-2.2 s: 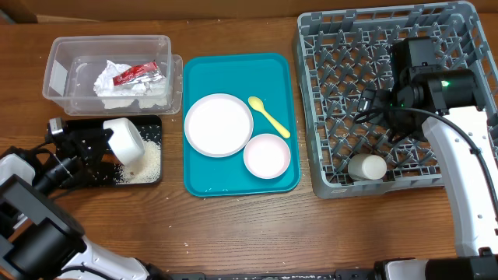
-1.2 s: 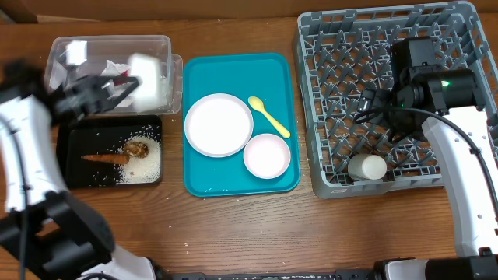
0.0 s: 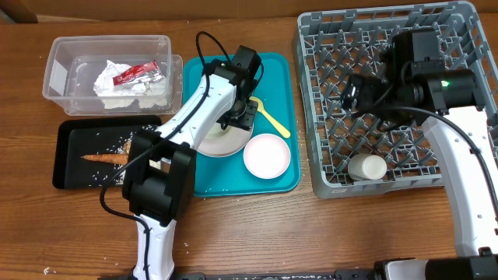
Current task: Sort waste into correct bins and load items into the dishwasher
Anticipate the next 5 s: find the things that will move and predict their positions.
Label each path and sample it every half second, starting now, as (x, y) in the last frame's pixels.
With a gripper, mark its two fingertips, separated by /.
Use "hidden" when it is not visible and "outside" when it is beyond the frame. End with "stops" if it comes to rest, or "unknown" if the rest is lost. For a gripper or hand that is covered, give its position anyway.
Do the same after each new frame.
white bowl: (216, 121) (211, 118) (211, 118) (234, 85) (253, 59) (353, 24) (349, 27) (333, 39) (324, 59) (322, 63) (321, 63)
robot's left gripper: (228, 121)/(247, 125) (124, 50)/(164, 40) (98, 65)/(139, 50) stops
robot's right gripper: (340, 98)/(380, 107) (259, 91)/(286, 95) (227, 125)/(245, 125) (241, 124)/(241, 124) (331, 33)/(331, 33) (369, 20)/(369, 20) (361, 31)/(361, 31) (342, 42)/(350, 39) (304, 58)/(326, 45) (265, 114)/(292, 101) (274, 165)/(293, 170)

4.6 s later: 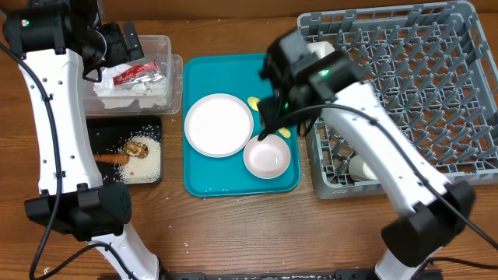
pink bowl: (267, 156) (267, 156) (262, 153) (291, 130) (345, 96) (357, 84) (343, 104) (336, 119) stops
pink plate: (219, 125) (219, 125) (219, 125) (219, 125) (219, 125) (219, 125) (219, 125) (219, 125) (219, 125) (228, 109) (281, 63)
robot's right gripper: (265, 130)/(286, 122) (274, 168)/(292, 174) (281, 172)/(281, 172) (336, 88)/(337, 88) (384, 88)/(384, 88) (379, 99)/(379, 99) (333, 111)/(357, 116) (267, 95)/(295, 97) (248, 137)/(260, 139) (261, 129)/(261, 129) (382, 29)/(382, 29)

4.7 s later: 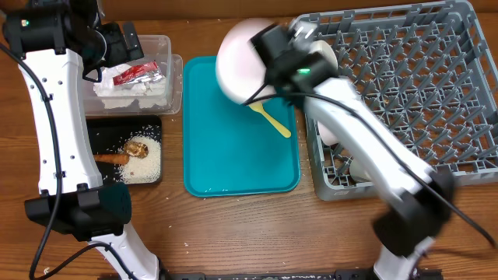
pink plate: (251, 61) (307, 64) (364, 67) (371, 67) stops
yellow spoon: (268, 117) (268, 117) (268, 117) (268, 117) (268, 117) (258, 118) (241, 121) (225, 126) (225, 127) (226, 129) (231, 135)
robot's right gripper: (296, 67)/(296, 67) (408, 49)/(408, 49) (392, 77)/(399, 80) (325, 52)/(365, 49) (256, 118)/(281, 106) (247, 113)/(262, 107) (254, 120)/(254, 120) (245, 121)/(259, 117) (207, 136)/(227, 116) (223, 126)/(228, 121) (235, 141)/(237, 140)

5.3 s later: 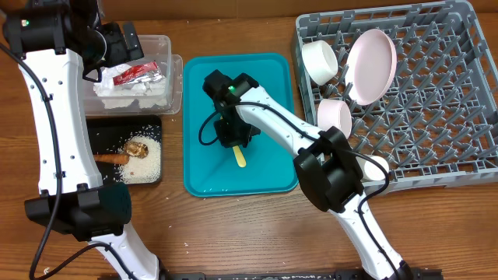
yellow spoon: (233, 140) (234, 143) (234, 145) (236, 145) (238, 145) (238, 146) (236, 147) (234, 147) (236, 145) (289, 119) (377, 116)
robot's right gripper: (236, 145)/(238, 144) (250, 100)/(253, 99) (213, 152)/(230, 137) (209, 157)/(221, 134) (230, 129)/(251, 111) (234, 132)/(251, 131) (228, 131)/(244, 134) (232, 131)/(240, 131) (233, 137)/(234, 137) (317, 86)/(318, 87) (405, 112)/(406, 113)

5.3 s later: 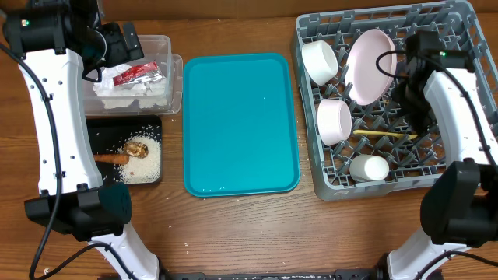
robot's left gripper: (98, 66)/(139, 50) (98, 66)/(139, 50) (98, 66)/(139, 50) (98, 66)/(139, 50) (98, 66)/(139, 50) (98, 66)/(139, 50) (118, 61)/(161, 49) (116, 43)/(171, 40) (127, 146)/(170, 143) (131, 167)/(171, 162) (131, 167)/(171, 162)
robot's right gripper: (403, 103)/(425, 128) (394, 70)/(443, 91) (409, 118)/(464, 132) (391, 138)/(438, 142) (373, 154)/(412, 157) stops

